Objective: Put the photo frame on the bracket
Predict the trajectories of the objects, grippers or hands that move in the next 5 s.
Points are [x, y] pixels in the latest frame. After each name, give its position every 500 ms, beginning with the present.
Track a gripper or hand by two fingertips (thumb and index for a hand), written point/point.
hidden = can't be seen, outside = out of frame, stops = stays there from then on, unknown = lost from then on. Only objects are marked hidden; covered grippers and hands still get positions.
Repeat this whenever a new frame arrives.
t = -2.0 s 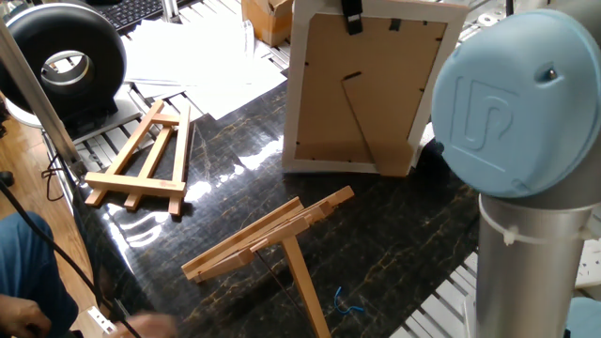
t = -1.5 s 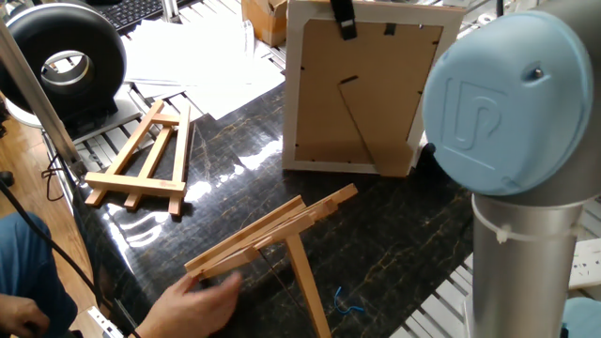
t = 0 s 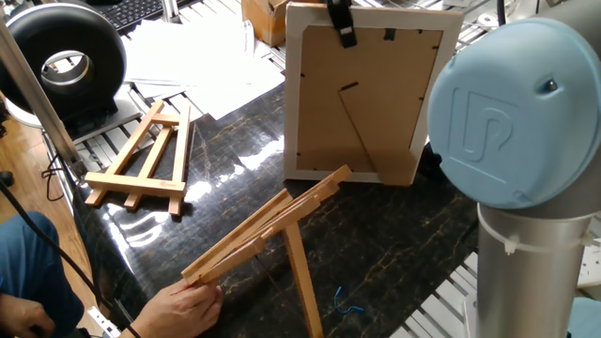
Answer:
white photo frame with brown backing: [362, 98] [361, 98] [357, 98] [353, 95] [349, 93] [345, 91] [352, 82] [360, 73] [358, 59] [339, 47] [329, 45]
large wooden easel bracket: [272, 234] [258, 238] [258, 238] [258, 238] [258, 238] [258, 238] [262, 238] [266, 238] [266, 236] [248, 227] [282, 212]
human hand on the right: [191, 281]/[215, 284] [178, 280]/[204, 284] [178, 280]/[204, 284] [178, 280]/[204, 284] [178, 280]/[204, 284] [178, 280]/[204, 284] [179, 283]/[209, 284] [180, 286]/[215, 284] [180, 287]/[212, 284] [166, 288]/[196, 282] [199, 284]/[228, 281]
gripper: [346, 39]/[346, 39] [345, 39]/[345, 39] [336, 40]/[336, 40] [317, 43]/[317, 42] [312, 40]/[312, 40] [319, 39]/[319, 38] [330, 34]/[330, 34] [343, 25]/[342, 24] [340, 14]/[340, 13] [328, 6]/[327, 5] [320, 7]/[320, 6]

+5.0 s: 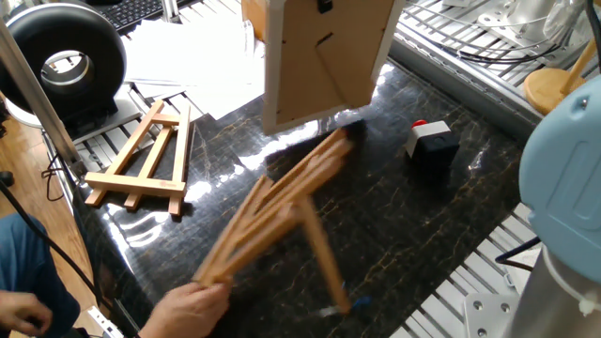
white photo frame with brown backing: [329, 45] [318, 57] [320, 53] [325, 49] [325, 43] [326, 36] [335, 29] [356, 21] [361, 23] [354, 21] [348, 17]
large wooden easel bracket: [282, 212] [342, 198] [431, 167] [485, 132] [482, 131] [479, 130] stops
emergency stop box with red button: [432, 143] [432, 143] [437, 140] [459, 126] [463, 124] [466, 121] stops
blue twist tie: [352, 300] [359, 285] stops
human hand on the left: [47, 311]/[50, 323] [108, 199]/[121, 222] [121, 201]/[134, 225] [122, 202]/[135, 225] [122, 202]/[136, 226] [122, 203]/[136, 226] [122, 203]/[136, 226] [122, 203]/[136, 226] [132, 206]/[146, 227] [143, 210]/[158, 228] [145, 210]/[161, 228]
human hand on the right: [199, 284]/[228, 281] [257, 263]/[283, 265] [341, 222]/[365, 226] [391, 184]/[414, 186] [384, 181]/[407, 184] [378, 179]/[400, 182] [342, 193]/[364, 196] [261, 243]/[279, 244] [223, 284]/[237, 282] stops
gripper: [319, 8]/[318, 8] [308, 18]/[308, 17] [314, 13]/[313, 13] [314, 11]/[314, 10] [305, 3]/[304, 3] outside outside outside outside outside outside

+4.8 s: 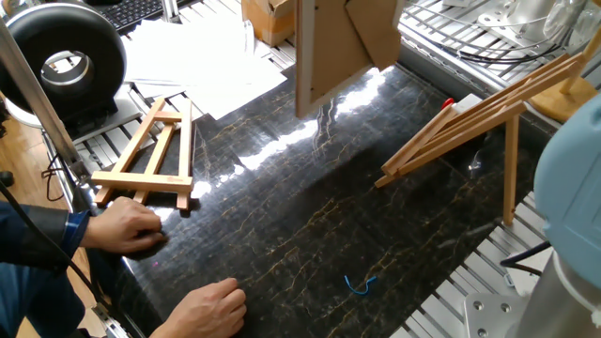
white photo frame with brown backing: [348, 14] [347, 20] [353, 24] [370, 28] [388, 32] [390, 28] [382, 26] [395, 34] [391, 42] [372, 52] [360, 63]
large wooden easel bracket: [477, 130] [477, 130] [477, 130] [477, 130] [477, 130] [477, 130] [465, 132] [440, 138] [423, 143] [399, 146] [378, 146]
human hand on the right: [223, 284]/[236, 281] [223, 284]/[236, 281] [232, 275]/[248, 274] [257, 254]/[280, 258] [281, 234]/[312, 241] [335, 192]/[374, 204] [363, 181]/[386, 186] [348, 187]/[368, 192] [330, 193]/[348, 197] [310, 193]/[328, 196] [291, 193]/[309, 196]

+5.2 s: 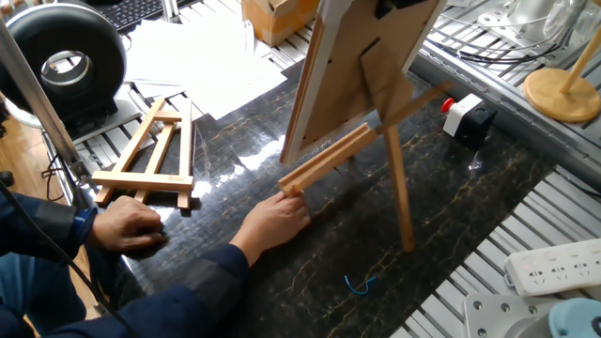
white photo frame with brown backing: [358, 68] [353, 79] [349, 82] [346, 85] [337, 82] [341, 80] [351, 82] stops
large wooden easel bracket: [370, 146] [355, 147] [351, 147] [347, 146] [362, 139] [360, 140] [353, 141] [351, 138] [358, 135] stops
human hand on the right: [284, 193]/[301, 196] [270, 193]/[288, 194] [268, 194]/[285, 194] [267, 192]/[284, 191] [281, 185]/[298, 184] [279, 185]/[297, 182] [272, 187]/[290, 184] [270, 189]/[289, 185] [277, 184]/[294, 180] [277, 182]/[294, 177] [254, 203]/[269, 196]
gripper: [374, 8]/[373, 7] [367, 21]/[366, 21] [356, 28]/[355, 27] [348, 35]/[347, 34] [338, 33]/[337, 32] [348, 32]/[347, 31] [358, 34]/[357, 33] [355, 36]/[354, 35] [349, 35]/[348, 34] [348, 38]/[347, 37] [351, 40]/[350, 39]

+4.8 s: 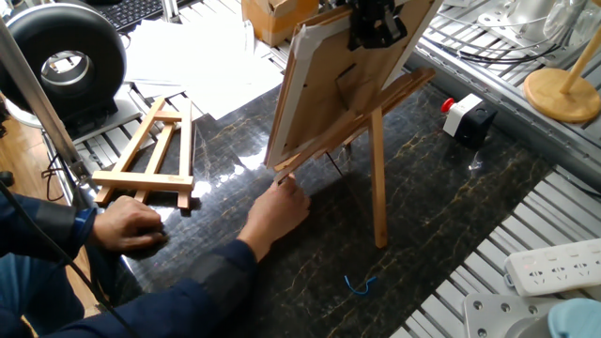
white photo frame with brown backing: [347, 83] [349, 84] [351, 85] [351, 87] [352, 90] [354, 92] [359, 94] [364, 96] [368, 97] stops
human hand on the right: [275, 183]/[291, 177] [222, 232]/[237, 224] [191, 261]/[204, 253] stops
gripper: [350, 39]/[349, 38] [352, 41]/[351, 40] [352, 43]/[351, 41] [357, 50]/[349, 40] [358, 53]/[348, 40] [362, 55]/[349, 39] [374, 58]/[358, 40] [386, 62]/[368, 44] [398, 61]/[375, 40] [410, 65]/[386, 45] [423, 62]/[396, 42]

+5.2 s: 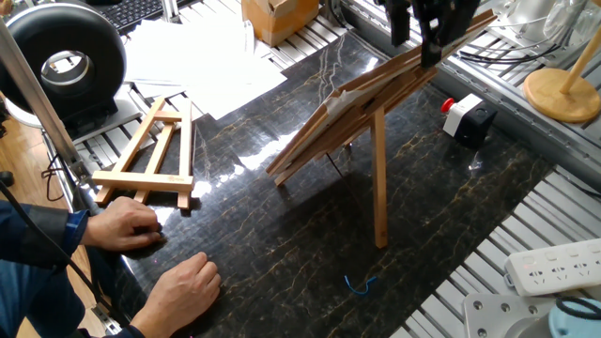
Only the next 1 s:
gripper: [422, 52]/[395, 33] [400, 11]/[400, 10] outside

